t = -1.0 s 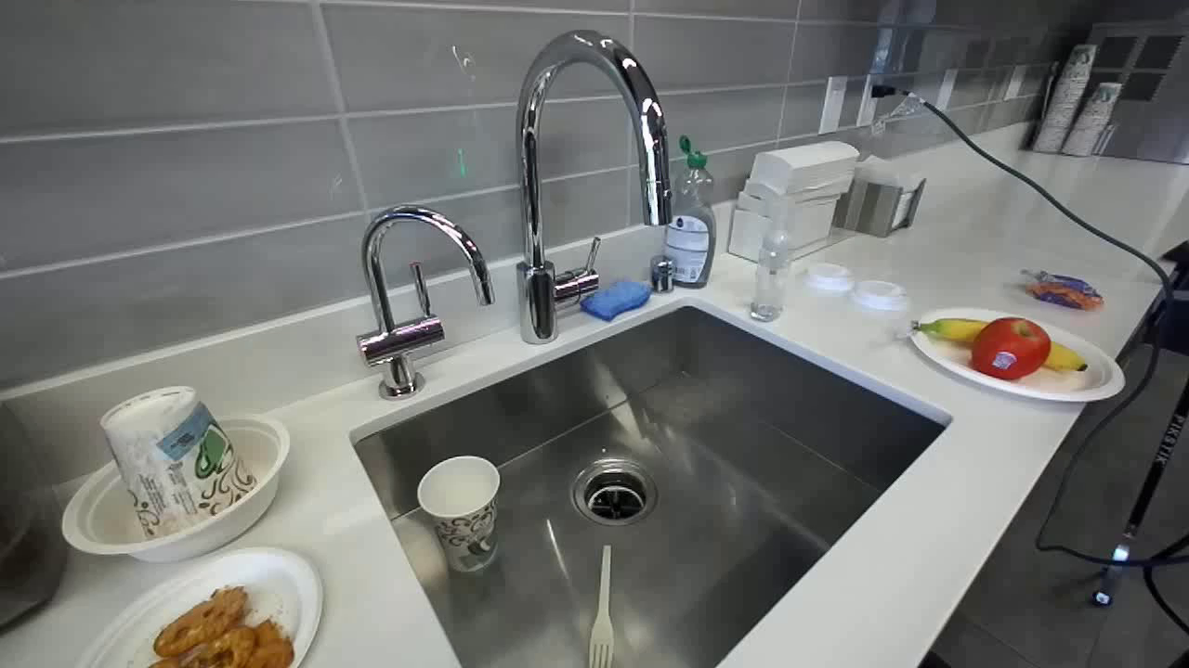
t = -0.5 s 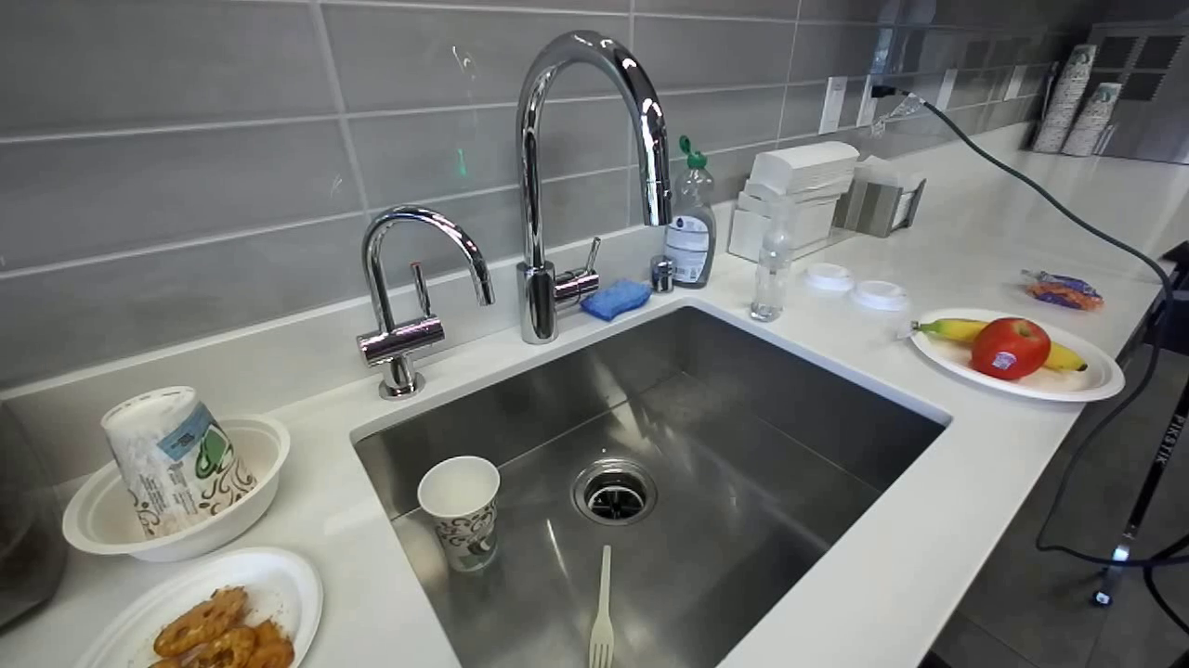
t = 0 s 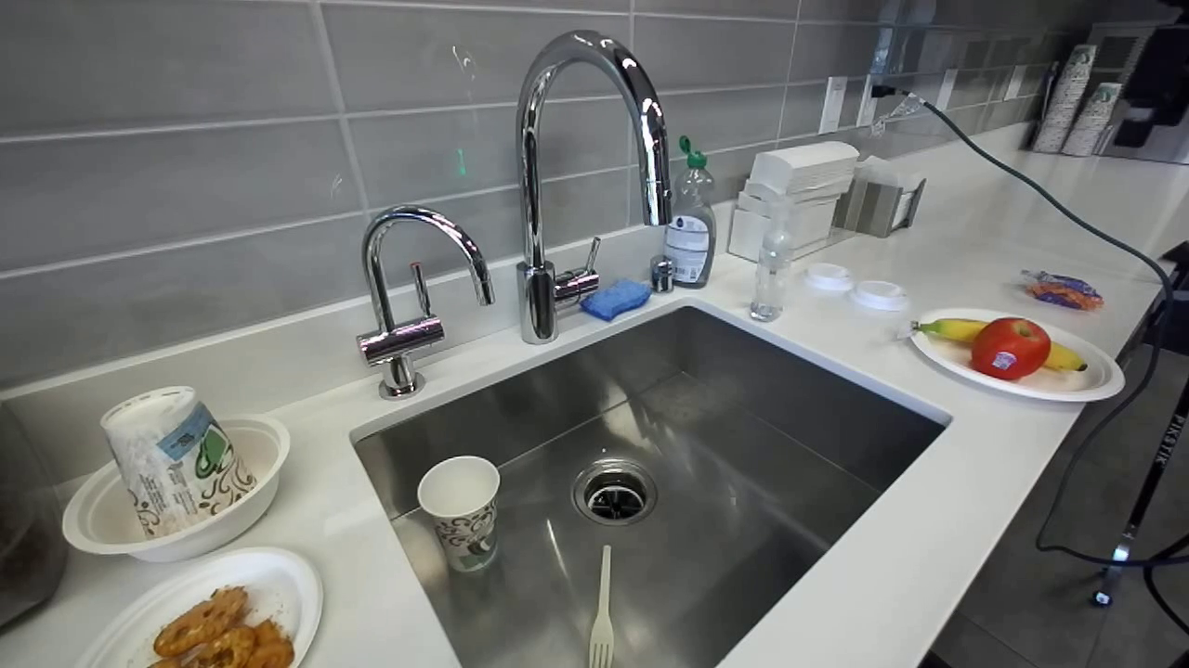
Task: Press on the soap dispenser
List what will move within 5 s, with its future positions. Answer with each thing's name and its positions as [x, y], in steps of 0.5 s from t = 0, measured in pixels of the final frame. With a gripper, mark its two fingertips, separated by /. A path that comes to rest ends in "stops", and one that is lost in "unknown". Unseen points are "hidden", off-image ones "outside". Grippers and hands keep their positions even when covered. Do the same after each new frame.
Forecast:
gripper: [1158, 125]/[1125, 146] [1014, 115]/[999, 131] [911, 115]/[908, 119] [852, 142]/[852, 142] [829, 154]/[829, 154] [816, 166]/[816, 167] [801, 172]/[800, 172] [792, 181]/[792, 181] [784, 186]/[784, 186] [785, 190]/[785, 190] [785, 196]/[785, 196]

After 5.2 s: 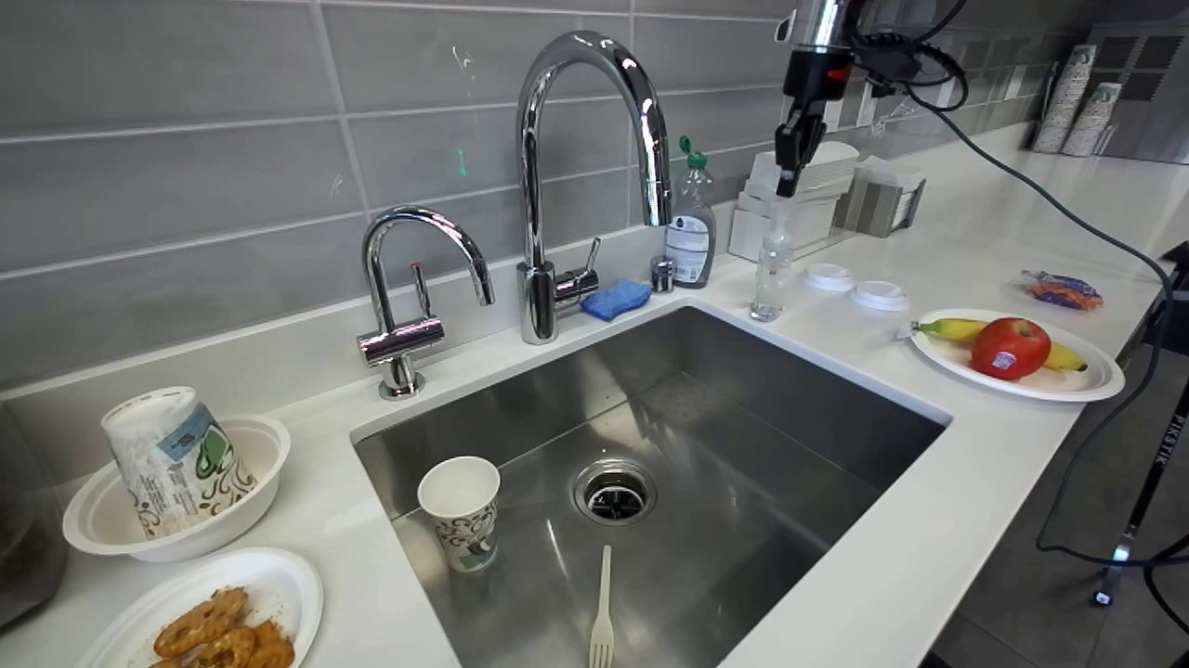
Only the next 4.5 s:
gripper: [785, 196]/[785, 196] [785, 198]/[785, 198] [785, 206]/[785, 206] [784, 210]/[783, 211] [779, 210]/[778, 210] [780, 210]/[780, 210] [781, 204]/[781, 204] [782, 188]/[781, 189] [802, 151]/[793, 153] [858, 98]/[823, 102]

